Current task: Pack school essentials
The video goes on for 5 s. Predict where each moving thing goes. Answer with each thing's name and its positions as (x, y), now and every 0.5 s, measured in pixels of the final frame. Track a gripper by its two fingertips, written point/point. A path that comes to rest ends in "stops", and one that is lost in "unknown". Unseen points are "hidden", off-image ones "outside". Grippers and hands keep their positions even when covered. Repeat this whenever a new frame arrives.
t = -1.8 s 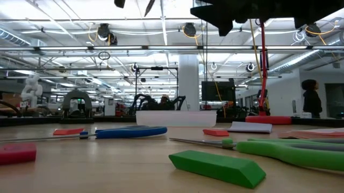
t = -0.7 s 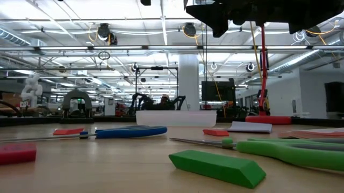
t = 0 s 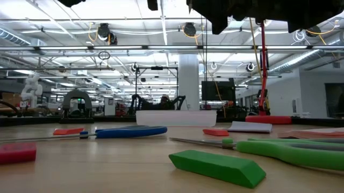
dark pencil with red eraser: (191, 1) (191, 1) (190, 1) (190, 1) (190, 3) (188, 28) (179, 66) (180, 87) hidden hidden hidden
robot's left gripper: outside outside outside outside outside (150, 33)/(154, 19) (149, 39)/(153, 26) (151, 41)/(155, 28) stops
robot's right gripper: outside/(189, 1) outside outside outside (187, 3)/(187, 4) (189, 44)/(189, 45) (185, 87)/(186, 87) (190, 104)/(191, 104) (193, 107)/(194, 107) (193, 108)/(194, 107) (193, 95)/(194, 95)

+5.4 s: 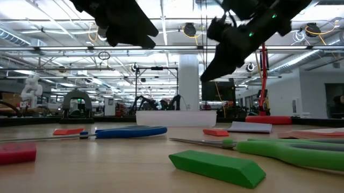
robot's left gripper: (156, 46)/(158, 35) (160, 53)/(163, 43) (154, 43)/(155, 26) (148, 32)/(149, 11) (145, 28)/(145, 7) stops
robot's right gripper: (203, 78)/(203, 79) (239, 58)/(237, 62) (293, 52)/(291, 60) outside outside outside outside outside outside outside outside

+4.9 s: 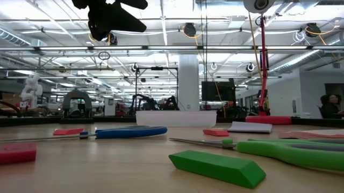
yellow pen: hidden hidden hidden hidden hidden (334, 77) (300, 68) (255, 56) (221, 40) (196, 38) (188, 68)
robot's left gripper: (146, 28)/(146, 5) (145, 27)/(146, 4) (146, 27)/(146, 6) (153, 34)/(155, 19) (157, 40)/(160, 29) (159, 44)/(162, 35) (159, 44)/(162, 35) (158, 46)/(162, 38) stops
robot's right gripper: outside outside outside outside outside outside (307, 72)/(307, 73) (245, 52)/(245, 53) (210, 37)/(210, 38) (196, 36)/(197, 37) (188, 72)/(189, 73)

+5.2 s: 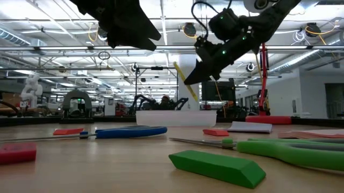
yellow pen: (186, 81) (183, 99) (184, 108) hidden hidden hidden hidden hidden hidden hidden hidden
blue-handled scissors: (98, 133) (98, 133) (98, 133) (98, 133) (98, 133) (98, 133) (98, 133) (98, 133) (98, 134) (111, 131) (121, 127)
small orange eraser: (68, 131) (68, 131) (68, 131) (68, 131) (68, 131) (68, 131) (68, 131) (68, 131) (68, 131) (74, 130) (77, 130)
robot's left gripper: (156, 48)/(161, 38) (156, 48)/(161, 38) (156, 48)/(161, 38) (156, 48)/(160, 38) (153, 45)/(156, 34) (161, 72)/(165, 64) (164, 97)/(168, 99) (151, 124)/(152, 133) (151, 132)/(151, 139) (150, 136)/(150, 137) (151, 128)/(150, 129)
robot's right gripper: (187, 82)/(187, 82) (188, 103)/(188, 103) (188, 107)/(189, 107) (188, 98)/(190, 99) (218, 68)/(216, 72) (255, 52)/(250, 61) (286, 44)/(276, 54) (282, 29)/(272, 40) (278, 28)/(269, 39) (275, 29)/(266, 40) (263, 28)/(256, 37)

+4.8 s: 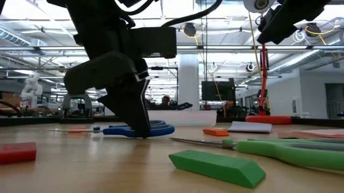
blue-handled scissors: (119, 129) (123, 124) (134, 103) (134, 96) (133, 94) (140, 91) (151, 91) (151, 92) (153, 81) (160, 57) (162, 69)
robot's left gripper: (148, 134)/(147, 136) (150, 128)/(150, 129) (165, 101)/(164, 101) (166, 89)/(165, 90) (163, 90)/(162, 90) (179, 79)/(179, 79) (183, 76)/(183, 76) (189, 73)/(190, 71) (179, 34)/(183, 24) (139, 17)/(139, 15) (140, 35)/(142, 37)
robot's right gripper: (268, 31)/(261, 40) (252, 20)/(245, 30) (232, 59)/(225, 61) (209, 73)/(193, 59) (201, 96)/(185, 70) (200, 89)/(186, 68) (198, 82)/(192, 74) (196, 80)/(193, 76) (192, 67)/(190, 64) (184, 49)/(183, 47) (180, 66)/(180, 66)

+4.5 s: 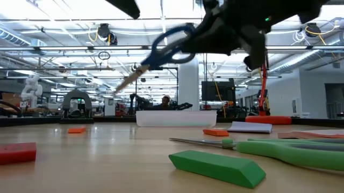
blue-handled scissors: (160, 57) (162, 69) (163, 81) (178, 65) (185, 73) (177, 91) (175, 106) (176, 121) stops
robot's left gripper: (139, 17)/(139, 15) (140, 35)/(142, 37) (140, 37)/(142, 39) (139, 38)/(141, 40) (144, 39)/(147, 41) (151, 40)/(154, 43) (155, 39)/(158, 41) (155, 39)/(158, 41) (155, 40)/(158, 41) (170, 31)/(175, 25) (169, 22)/(171, 8)
robot's right gripper: (184, 49)/(183, 47) (180, 66)/(180, 66) (179, 69)/(179, 69) (196, 56)/(196, 57) (205, 65)/(204, 66) (197, 83)/(197, 83) (193, 89)/(193, 90) (194, 90)/(195, 92) (200, 80)/(201, 83) (218, 61)/(217, 66) (243, 42)/(239, 51)

